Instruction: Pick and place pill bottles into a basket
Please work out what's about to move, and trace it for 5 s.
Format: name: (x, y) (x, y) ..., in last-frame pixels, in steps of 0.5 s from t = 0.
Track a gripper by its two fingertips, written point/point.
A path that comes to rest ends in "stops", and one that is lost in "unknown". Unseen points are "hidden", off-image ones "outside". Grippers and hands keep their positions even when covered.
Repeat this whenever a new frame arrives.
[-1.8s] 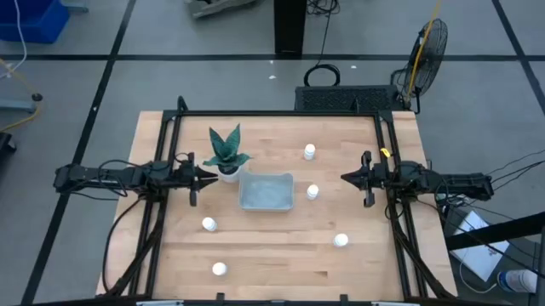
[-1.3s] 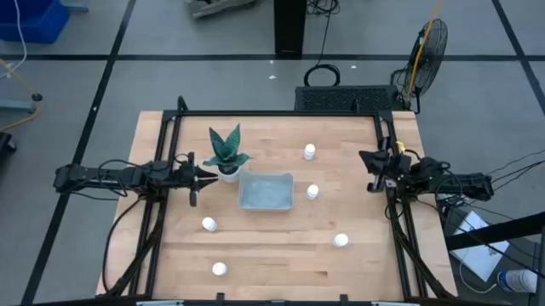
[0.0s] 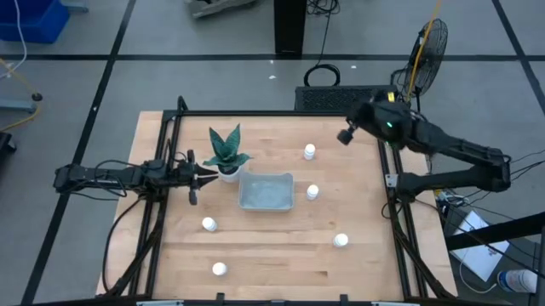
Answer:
robot's right gripper: (338, 103)/(338, 103) (326, 112)/(326, 112) (323, 124)/(327, 119) (320, 142)/(327, 129) (319, 147)/(325, 134) (311, 150)/(316, 137) (306, 157)/(311, 145) (307, 159)/(312, 148) (312, 157)/(318, 146) (309, 155)/(314, 144) (306, 153)/(311, 142)

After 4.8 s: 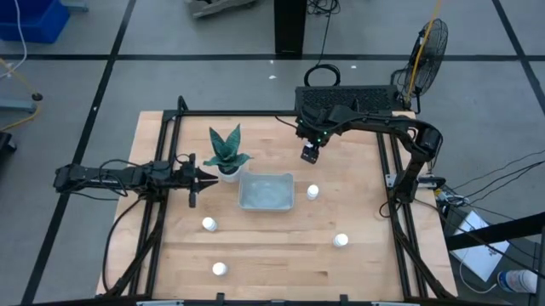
white pill bottle: (309, 152) (309, 152) (309, 152) (309, 152) (309, 152) (300, 152) (288, 155) (274, 167) (261, 182) (259, 191) (264, 193)
robot's right gripper: (307, 154)/(312, 143) (306, 153)/(312, 142) (306, 153)/(311, 142) (308, 156)/(313, 145) (307, 154)/(310, 148) (301, 152)/(303, 146) (287, 154)/(289, 147) (278, 170)/(279, 162) (262, 183)/(262, 175) (259, 192)/(258, 184) (266, 194)/(266, 187)

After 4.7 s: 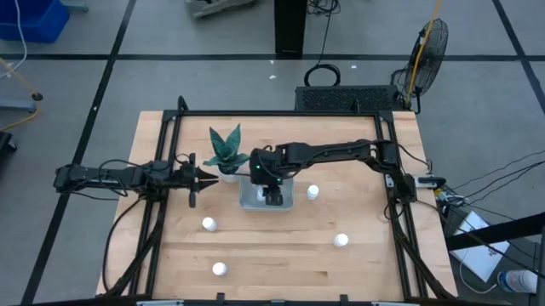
robot's right gripper: (264, 194)/(263, 187) (268, 192)/(268, 185) (270, 192)/(270, 185) (269, 198)/(268, 190) (268, 197)/(267, 189) (266, 203)/(265, 192) (266, 203)/(265, 190) (265, 197)/(264, 181) (288, 171)/(292, 154) (309, 184)/(315, 170) (309, 190)/(315, 177)

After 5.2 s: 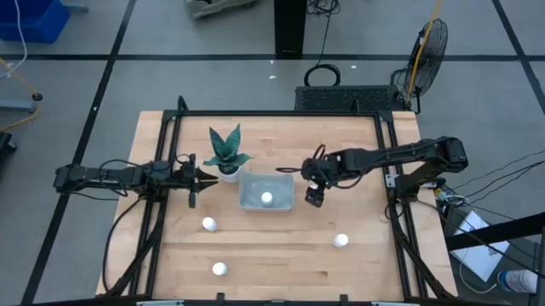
white pill bottle: (313, 192) (313, 192) (313, 192) (307, 190) (302, 189) (290, 185) (284, 188) (279, 191) (276, 199) (274, 202) (275, 203)
grey plastic basket: (267, 191) (267, 191) (267, 191) (266, 191) (266, 191) (257, 191) (256, 192) (255, 192) (257, 193) stops
robot's right gripper: (308, 193)/(314, 179) (309, 197)/(315, 184) (308, 198)/(314, 185) (307, 197)/(312, 187) (303, 192)/(305, 185) (288, 185)/(290, 177) (283, 182)/(285, 173) (277, 196)/(277, 188) (275, 201)/(275, 193) (274, 208)/(274, 200) (273, 208)/(273, 200)

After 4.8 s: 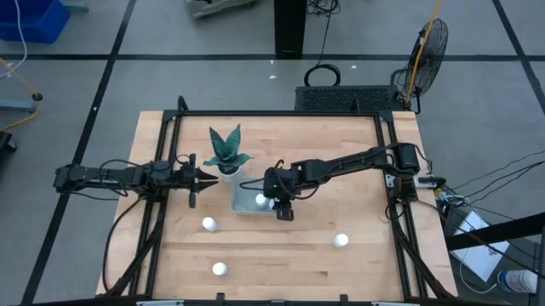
robot's right gripper: (273, 208)/(273, 200) (275, 208)/(275, 201) (276, 208)/(275, 201) (276, 216)/(275, 201) (277, 202)/(278, 186) (317, 208)/(325, 194) (336, 226)/(347, 214) (334, 243)/(345, 233) (335, 246)/(347, 235) (339, 245)/(345, 239) (331, 239)/(335, 232)

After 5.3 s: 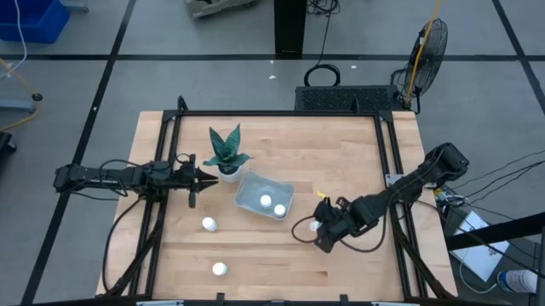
white pill bottle: (318, 226) (298, 196) (290, 186) (282, 177) (281, 182) (281, 188) (280, 192) stops
robot's right gripper: (320, 230)/(324, 223) (302, 199)/(305, 192) (291, 182)/(294, 175) (286, 182)/(288, 174) (287, 188)/(289, 181) (286, 193)/(287, 185) (286, 196)/(287, 189) (287, 198)/(288, 190) (286, 200)/(288, 193) (284, 199)/(285, 192) (282, 198)/(283, 191)

